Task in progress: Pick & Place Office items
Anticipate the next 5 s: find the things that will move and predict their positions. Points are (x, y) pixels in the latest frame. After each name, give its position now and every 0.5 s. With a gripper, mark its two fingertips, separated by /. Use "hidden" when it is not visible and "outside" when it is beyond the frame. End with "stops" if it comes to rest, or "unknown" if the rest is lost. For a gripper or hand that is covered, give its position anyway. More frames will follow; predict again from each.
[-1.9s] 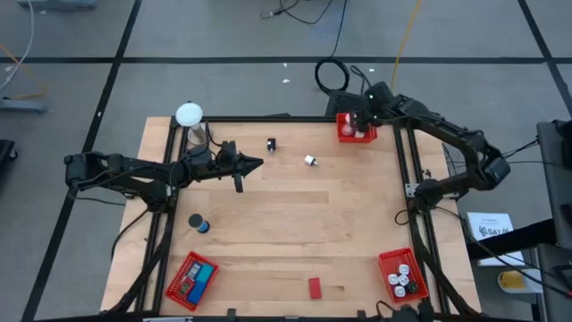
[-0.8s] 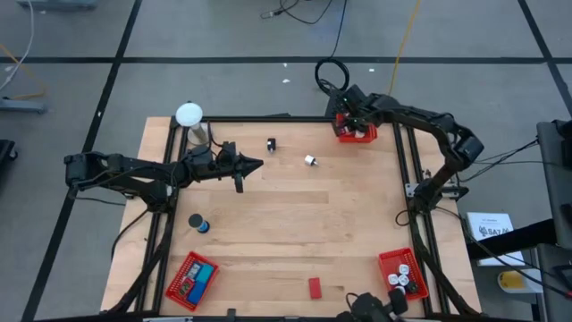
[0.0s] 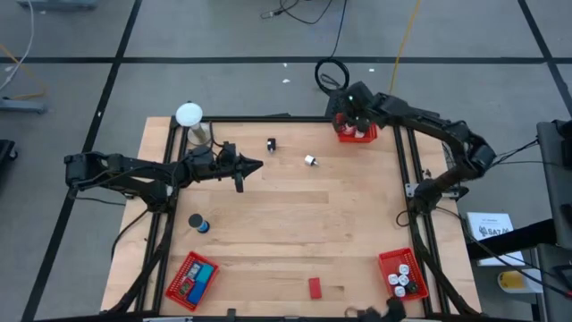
white plug adapter: (310, 160) (310, 160) (310, 160) (310, 160) (310, 158) (318, 164) (337, 179) hidden hidden hidden hidden
robot's right gripper: (345, 117)/(346, 116) (318, 157)/(321, 154) (315, 165)/(320, 158) (312, 165)/(316, 160) (315, 161)/(316, 159) (316, 160)/(316, 160) (340, 181)/(340, 181) (367, 214)/(367, 214) (360, 215)/(362, 214) (346, 198)/(352, 194) (356, 198)/(356, 197)

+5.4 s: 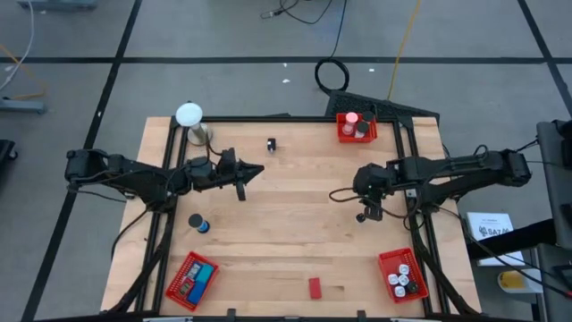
robot's left gripper: (264, 166)/(264, 167) (266, 187)/(266, 188) (269, 186)/(269, 187) (269, 188)/(269, 189) (269, 188)/(269, 189) (269, 188)/(269, 189) (269, 188)/(269, 189) (269, 188)/(269, 189) (269, 188)/(269, 189) (269, 186)/(269, 186) (268, 202)/(268, 203)
robot's right gripper: (359, 202)/(359, 197) (364, 220)/(359, 205) (361, 223)/(355, 211) (364, 223)/(361, 216) (387, 245)/(385, 237) (397, 269)/(396, 260) (394, 269)/(393, 261) (396, 275)/(395, 262) (395, 270)/(395, 262) (364, 255)/(364, 254) (329, 269)/(330, 268)

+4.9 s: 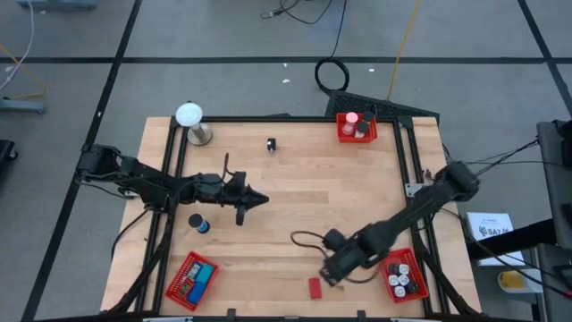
small red box: (315, 288) (315, 288) (315, 288) (315, 288) (314, 281) (299, 268) (284, 256) (269, 243) stops
robot's left gripper: (269, 199)/(269, 200) (267, 204)/(267, 205) (267, 204)/(267, 205) (267, 204)/(267, 205) (266, 204)/(266, 205) (260, 195)/(260, 196) (259, 192)/(259, 193) (261, 188)/(261, 189) (265, 193)/(265, 193) (279, 210)/(280, 210) (268, 236)/(282, 234)
robot's right gripper: (336, 264)/(336, 264) (312, 286)/(324, 283) (307, 283)/(323, 281) (309, 289)/(324, 287) (310, 280)/(318, 279) (273, 246)/(280, 246) (266, 242)/(277, 240) (296, 201)/(300, 196) (324, 190)/(324, 190) (330, 186)/(330, 186) (330, 191)/(330, 191)

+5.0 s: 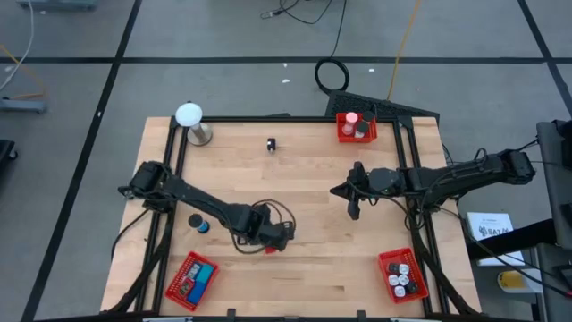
small red box: (269, 243) hidden (264, 241) hidden hidden hidden hidden hidden hidden hidden (206, 271)
robot's left gripper: (268, 236)/(282, 234) (263, 239)/(276, 237) (254, 239)/(268, 238) (255, 239)/(268, 239) (255, 239)/(263, 241) (223, 264)/(231, 268) (199, 273)/(207, 276) (201, 270)/(209, 272) (199, 269)/(211, 273) (206, 266)/(214, 271) (248, 220)/(248, 220)

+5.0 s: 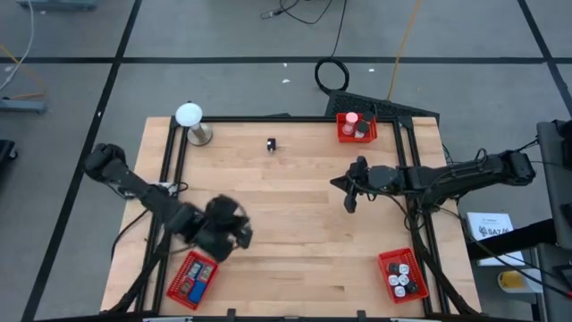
blue bottle with black cap: hidden hidden (198, 224) (198, 224) (198, 224) hidden hidden (253, 193) (286, 181) (306, 174) (306, 174)
robot's left gripper: (248, 220)/(248, 220) (268, 198)/(268, 198) (233, 209)/(233, 210) (191, 213)/(201, 222) (183, 217)/(198, 226) (185, 217)/(200, 226) (191, 220)/(201, 226) (252, 175)/(260, 182) (295, 161)/(300, 171) (296, 166)/(302, 175) (295, 168)/(300, 176)
robot's right gripper: (330, 182)/(330, 182) (332, 164)/(332, 164) (330, 167)/(330, 167) (327, 168)/(327, 168) (326, 165)/(326, 165) (325, 163)/(325, 163) (325, 163)/(325, 163) (329, 161)/(329, 161) stops

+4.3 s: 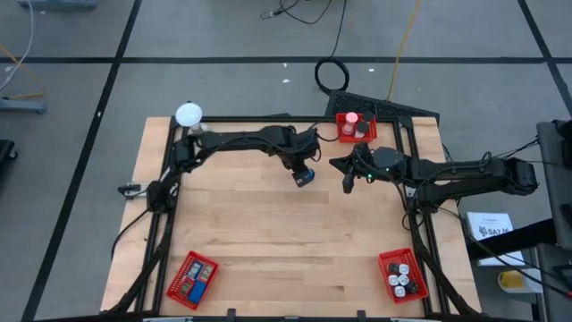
blue bottle with black cap: (306, 174) (306, 174) (306, 174) (311, 172) (325, 166) (340, 160) (340, 161) (341, 161) hidden hidden hidden
robot's left gripper: (297, 165)/(302, 174) (294, 165)/(302, 177) (298, 168)/(300, 173) (288, 171)/(295, 183) (295, 175)/(298, 182) (327, 167)/(330, 174) (333, 170)/(336, 177) (333, 166)/(337, 175) (317, 151)/(322, 161) (295, 158)/(298, 162) (295, 160)/(298, 164)
robot's right gripper: (329, 161)/(329, 161) (329, 161)/(329, 161) (329, 161)/(329, 161) (329, 161)/(329, 161) (331, 161)/(331, 161) (345, 163)/(349, 162) (335, 159)/(343, 158) (333, 154)/(337, 153) (343, 130)/(350, 128) (341, 122)/(349, 118) (339, 122)/(347, 118)

